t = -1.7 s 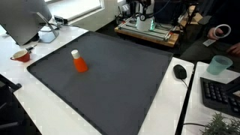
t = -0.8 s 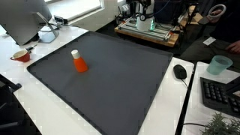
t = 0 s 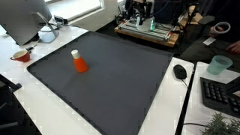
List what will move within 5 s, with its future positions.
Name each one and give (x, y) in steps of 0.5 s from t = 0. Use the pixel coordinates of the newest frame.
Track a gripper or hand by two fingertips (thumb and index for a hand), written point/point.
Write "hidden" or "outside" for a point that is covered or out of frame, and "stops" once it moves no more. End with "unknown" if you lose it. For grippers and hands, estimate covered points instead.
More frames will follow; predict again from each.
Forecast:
hand on the left: (219, 29)/(217, 35) (234, 13)/(232, 19) (234, 21)/(232, 27) (233, 30)/(231, 36) (227, 30)/(226, 36) (222, 28)/(221, 35) (217, 30)/(217, 38) (227, 21)/(225, 28) (236, 16)/(234, 23) (231, 25)/(229, 34) (224, 35)/(222, 43)
hand on the right: (226, 49)/(230, 52) (226, 49)/(230, 52) (226, 50)/(230, 52) (226, 50)/(230, 52) (226, 50)/(230, 53) (226, 50)/(230, 53) (226, 51)/(231, 53) (230, 51)/(234, 54) outside outside (238, 54)/(238, 55)
gripper: (128, 20)/(140, 25) (126, 23)/(135, 30) (125, 26)/(132, 32) (117, 30)/(121, 36) (121, 34)/(125, 40) (120, 34)/(124, 41) (116, 35)/(119, 42) (115, 38)/(118, 45) (115, 38)/(118, 45) (116, 39)/(118, 46) (111, 42)/(112, 49)

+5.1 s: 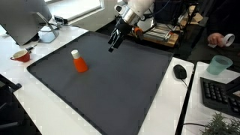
hand on the left: (222, 37)/(220, 45) (238, 23)/(237, 30) (232, 30)/(230, 38) (229, 33)/(227, 41) (231, 33)/(230, 41) (235, 29)/(234, 37) (234, 27)/(233, 35) (233, 25)/(233, 33) (230, 27)/(230, 34) (226, 30)/(226, 36) (227, 27)/(226, 34)
gripper: (109, 44)/(110, 51) (104, 53)/(105, 61) (102, 53)/(102, 62) (95, 55)/(95, 63) (91, 58)/(91, 67) (91, 59)/(90, 67) (88, 59)/(87, 68) (87, 59)/(85, 68) (86, 59)/(86, 68) (84, 62)/(84, 70) (83, 67)/(83, 71)

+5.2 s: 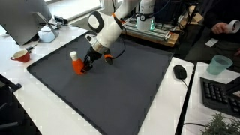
orange bottle with white cap: (78, 64) (74, 59) (73, 52) (73, 51) (73, 49) (74, 48) (74, 48) (74, 48) (74, 48) (74, 48) (76, 51)
hand on the left: (227, 26)/(226, 33) (231, 17)/(230, 24) (231, 13)/(231, 21) (232, 14)/(231, 21) (233, 14)/(231, 22) (234, 15)/(232, 23) (233, 14)/(230, 24) (231, 14)/(228, 25) (231, 14)/(228, 26) (230, 15)/(227, 25) (227, 23)/(224, 32)
gripper: (83, 67)/(82, 71) (79, 64)/(78, 68) (78, 57)/(77, 61) (79, 54)/(77, 58) (80, 54)/(78, 58) (79, 53)/(77, 57) (79, 54)/(78, 57) (79, 54)/(78, 57) (79, 54)/(78, 57) (79, 54)/(78, 57) (81, 55)/(79, 59)

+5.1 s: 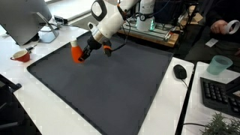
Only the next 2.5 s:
orange bottle with white cap: (76, 51) (79, 56) (76, 60) (77, 62) stops
hand on the left: (226, 24)/(224, 33) (226, 23)/(223, 33) (225, 25)/(223, 35) (226, 23)/(223, 34) (235, 10)/(233, 19) (237, 1)/(236, 8)
gripper: (81, 56)/(80, 60) (83, 60)/(82, 64) (82, 63)/(80, 67) (82, 64)/(81, 70) (85, 60)/(83, 69) (98, 56)/(101, 64)

